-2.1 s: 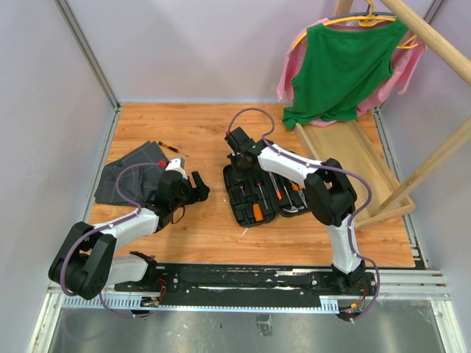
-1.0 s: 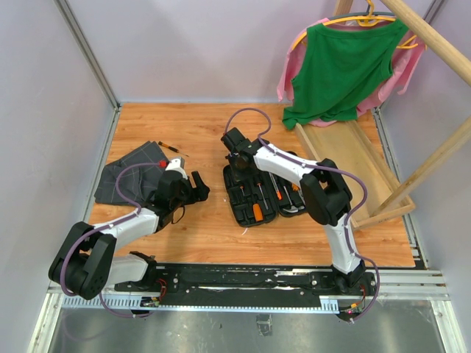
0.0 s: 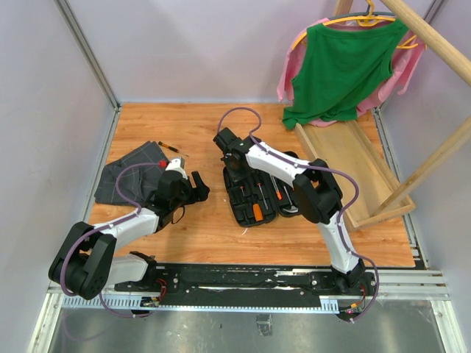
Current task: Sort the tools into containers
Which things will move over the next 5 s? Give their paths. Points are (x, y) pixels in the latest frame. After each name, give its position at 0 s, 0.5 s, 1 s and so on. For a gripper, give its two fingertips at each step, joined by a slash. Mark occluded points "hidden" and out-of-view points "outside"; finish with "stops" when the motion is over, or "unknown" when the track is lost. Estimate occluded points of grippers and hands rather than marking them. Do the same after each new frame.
open black tool case: (266, 189) (266, 189) (266, 189) (263, 187) (257, 185) (259, 190) (264, 196) (267, 201) stops
small orange and black screwdriver: (240, 180) (240, 180) (239, 180) (237, 179) (228, 176) (229, 183) (233, 191) (236, 198) stops
robot's right gripper: (240, 187)/(241, 186) (240, 187)/(241, 186) (240, 188)/(241, 187) (237, 187)/(238, 186) (227, 181)/(228, 180) (235, 196)/(236, 196) (237, 201)/(241, 199) (233, 195)/(236, 194) (237, 202)/(238, 201) (238, 202)/(238, 202) (239, 206)/(240, 206)

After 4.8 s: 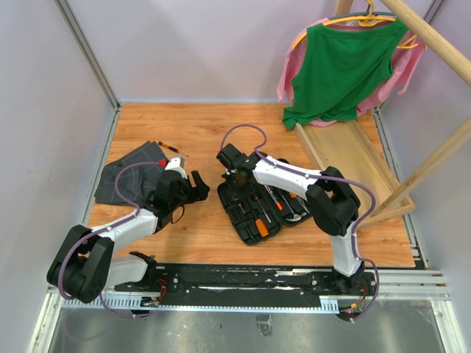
robot's left gripper: (190, 190)/(208, 187) (190, 190)/(208, 187) (190, 190)/(208, 187) (189, 189)/(207, 185) (193, 190)/(210, 186) (208, 199)/(223, 197) (217, 194)/(224, 193) stops
robot's right gripper: (239, 205)/(239, 205) (238, 211)/(239, 211) (238, 210)/(238, 210) (234, 203)/(235, 202) (250, 195)/(254, 193) (260, 198)/(264, 196) (251, 200)/(254, 199) (239, 199)/(242, 198) (238, 203)/(239, 202) (239, 202)/(240, 202) (240, 206)/(240, 206)

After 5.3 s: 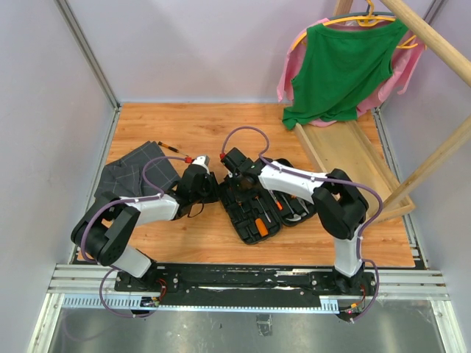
small orange and black screwdriver: (172, 149) (172, 149) (172, 149) (172, 149) (172, 149) (172, 149) (178, 150) (186, 153) (194, 155) (215, 171) (240, 189)
robot's left gripper: (220, 193)/(224, 193) (221, 190)/(226, 189) (210, 161)/(223, 159) (171, 150)/(186, 142) (162, 150)/(175, 141) (164, 151)/(173, 144) (169, 148)/(172, 146) (172, 155)/(174, 154) (188, 152)/(191, 151) (227, 168)/(229, 168) (253, 190)/(255, 191)
robot's right gripper: (238, 203)/(240, 202) (238, 189)/(243, 186) (259, 203)/(266, 200) (264, 201)/(277, 197) (268, 204)/(281, 201) (268, 206)/(281, 203) (268, 208)/(280, 205) (270, 207)/(283, 205) (280, 199)/(294, 197) (270, 184)/(285, 184) (268, 179)/(277, 182)

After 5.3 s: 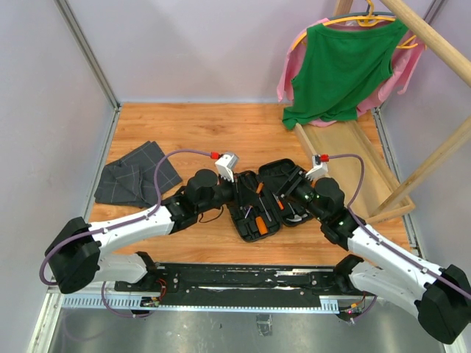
small orange and black screwdriver: (254, 199) (255, 200) (259, 199) (262, 198) (263, 194) (262, 185) (261, 185) (261, 185) (268, 186) (259, 192) (237, 192)
robot's left gripper: (256, 194)/(258, 195) (259, 194)/(261, 195) (260, 197)/(265, 200) (259, 206)/(263, 208) (261, 208)/(261, 208) (259, 203)/(259, 203) (259, 202)/(259, 202) (257, 201)/(260, 202) (246, 192)/(253, 194) (213, 176)/(221, 175) (194, 173)/(204, 170)
robot's right gripper: (264, 177)/(271, 181) (261, 182)/(262, 183) (265, 180)/(266, 180) (269, 179)/(270, 180) (268, 179)/(272, 180) (265, 181)/(270, 183) (259, 186)/(261, 187) (258, 187)/(260, 187) (268, 186)/(269, 186) (258, 193)/(261, 192) (235, 194)/(237, 193)

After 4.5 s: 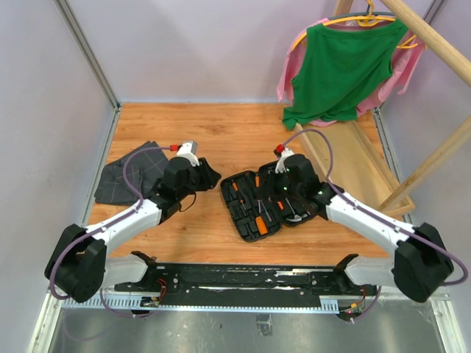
small orange and black screwdriver: (258, 192) (236, 192) (235, 195) (234, 197) stops
robot's left gripper: (212, 175)/(219, 174) (194, 173)/(203, 170) (188, 176)/(201, 172) stops
robot's right gripper: (257, 193)/(259, 192) (234, 194)/(236, 194) (235, 202)/(237, 201) (232, 198)/(234, 197) (232, 199)/(235, 198) (231, 199)/(235, 198) (231, 198)/(234, 197) (231, 199)/(234, 198) (231, 200)/(233, 199) stops

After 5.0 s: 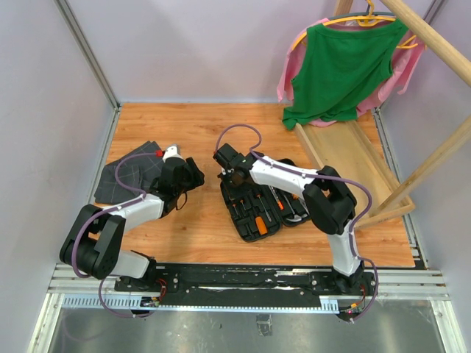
robot's left gripper: (189, 178)/(202, 174) (189, 178)/(202, 174) (189, 178)/(202, 174) (183, 171)/(197, 166) (185, 174)/(202, 169) (206, 193)/(220, 189) (220, 214)/(233, 210) (228, 210)/(233, 208) (220, 206)/(221, 206) (212, 203)/(221, 199) (224, 213)/(234, 209)
robot's right gripper: (232, 203)/(233, 202) (234, 206)/(234, 206) (234, 206)/(234, 206) (228, 197)/(233, 194) (258, 182)/(274, 174) (296, 187)/(319, 185) (301, 193)/(324, 196) (298, 195)/(321, 198) (295, 195)/(317, 198) (292, 195)/(314, 198) (291, 195)/(313, 198)

